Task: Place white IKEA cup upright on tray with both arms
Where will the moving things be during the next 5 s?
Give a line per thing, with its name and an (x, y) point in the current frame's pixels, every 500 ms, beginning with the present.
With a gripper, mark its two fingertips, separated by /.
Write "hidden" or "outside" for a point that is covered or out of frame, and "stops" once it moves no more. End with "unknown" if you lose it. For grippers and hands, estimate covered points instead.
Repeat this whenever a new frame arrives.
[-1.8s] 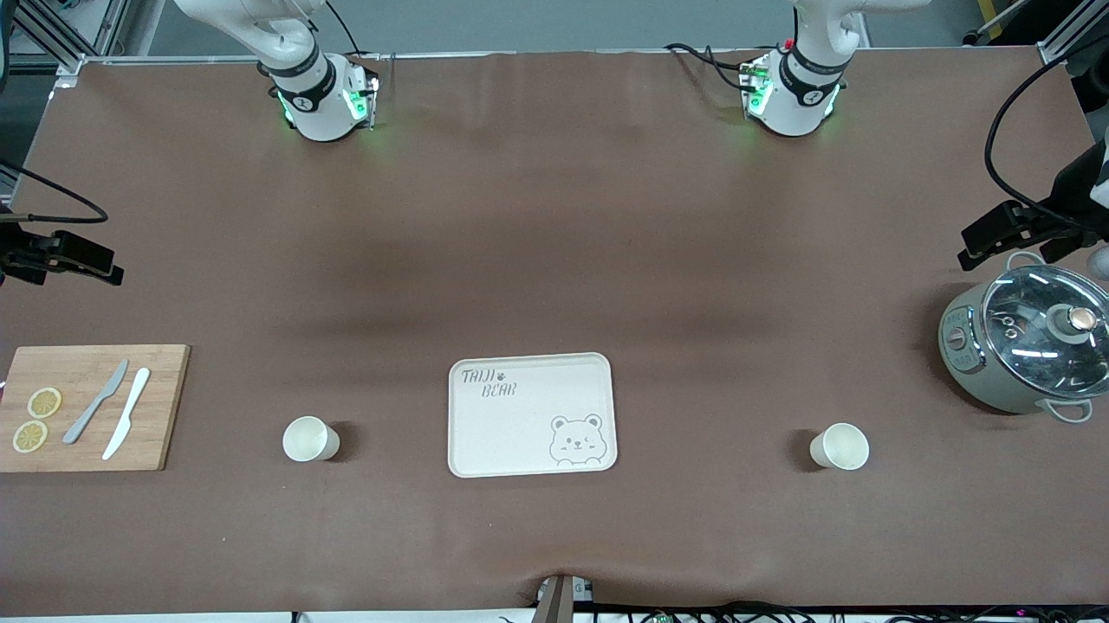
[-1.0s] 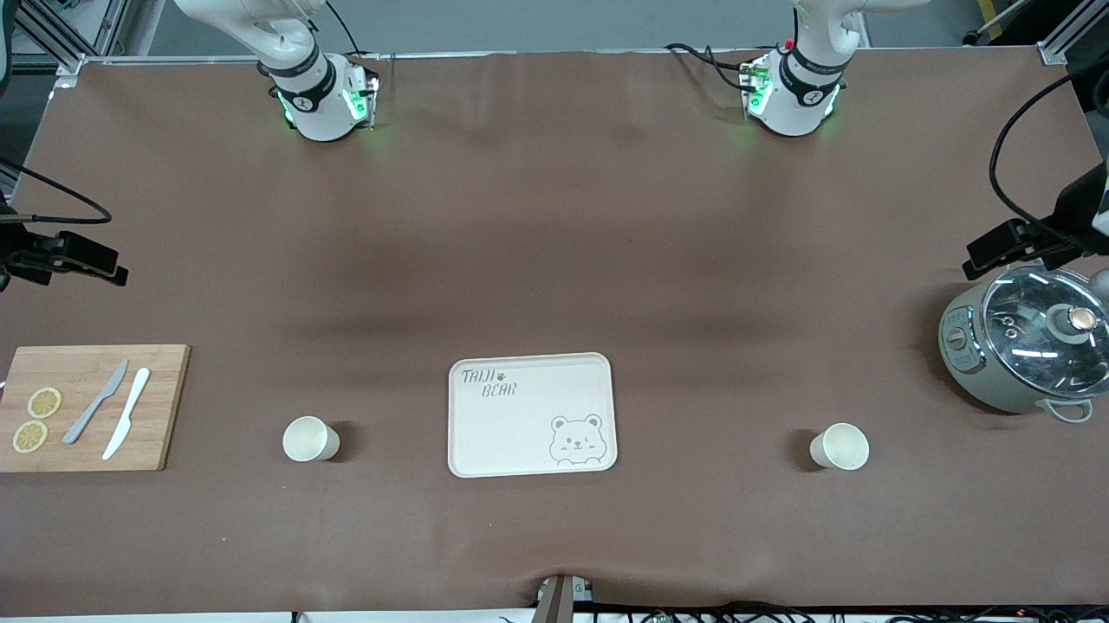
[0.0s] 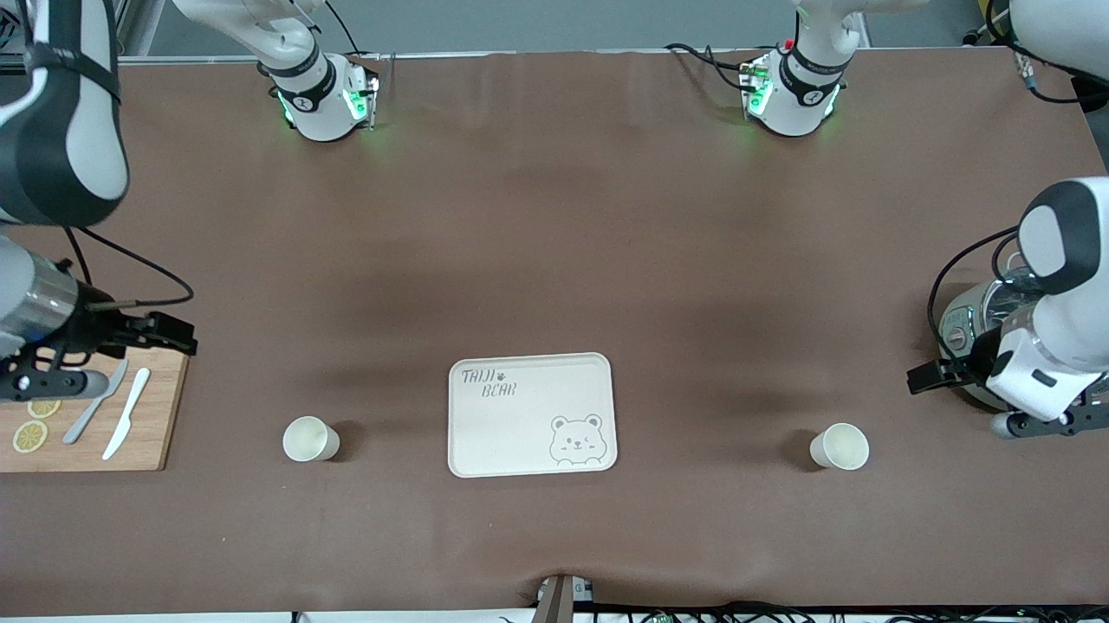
white cup: (839, 447) (839, 447) (839, 447) (839, 447) (841, 449) (845, 457) (832, 463) (788, 456) (733, 442) (678, 427) (628, 406)
robot's left gripper: (914, 388)/(973, 380) (888, 425)/(943, 418) (856, 445)/(907, 440) (843, 453)/(892, 449) (853, 455)/(875, 453) (863, 457)/(864, 457) (861, 470)/(863, 469) (813, 455)/(814, 455) (747, 438)/(749, 437) (692, 421)/(693, 420) (640, 399)/(642, 398)
robot's right gripper: (129, 353)/(194, 349) (179, 395)/(238, 391) (216, 424)/(271, 421) (235, 440)/(286, 437) (247, 445)/(297, 442) (260, 445)/(309, 441) (266, 447)/(315, 443) (280, 447)/(307, 445) (295, 447)/(297, 447) (298, 448)/(300, 448) (312, 447)/(314, 447)

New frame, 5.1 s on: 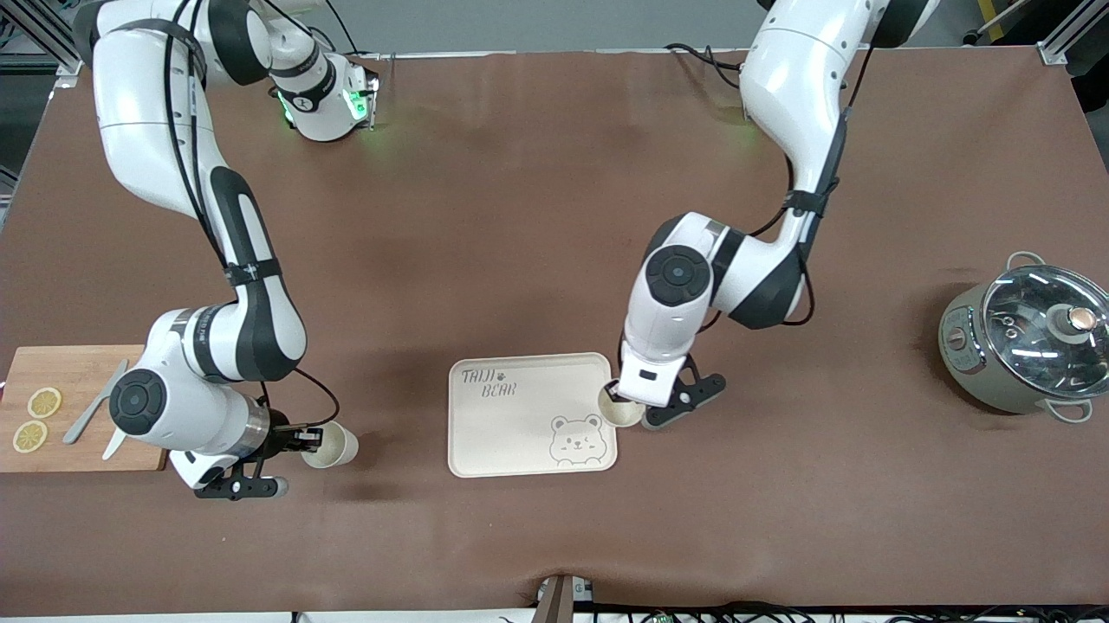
white cup: (331, 445) (376, 439) (429, 424) (459, 420) (484, 417) (492, 417) stops
white cup: (622, 403) (595, 396) (581, 391) stops
robot's left gripper: (635, 397)/(637, 396) (609, 389)/(610, 389) (596, 387)/(598, 386) (586, 390)/(603, 383) (578, 405)/(623, 384) (634, 416)/(684, 394) (720, 405)/(775, 383) (813, 380)/(875, 362) (895, 350)/(964, 339) (953, 328)/(1028, 323) (965, 324)/(1041, 319)
robot's right gripper: (312, 447)/(315, 447) (357, 438)/(359, 438) (415, 421)/(417, 422) (448, 417)/(450, 417) (470, 415)/(472, 416) (476, 415)/(478, 416) (472, 413)/(485, 416) (454, 410)/(499, 419) (436, 382)/(486, 391) (355, 305)/(415, 314) (192, 264)/(256, 265)

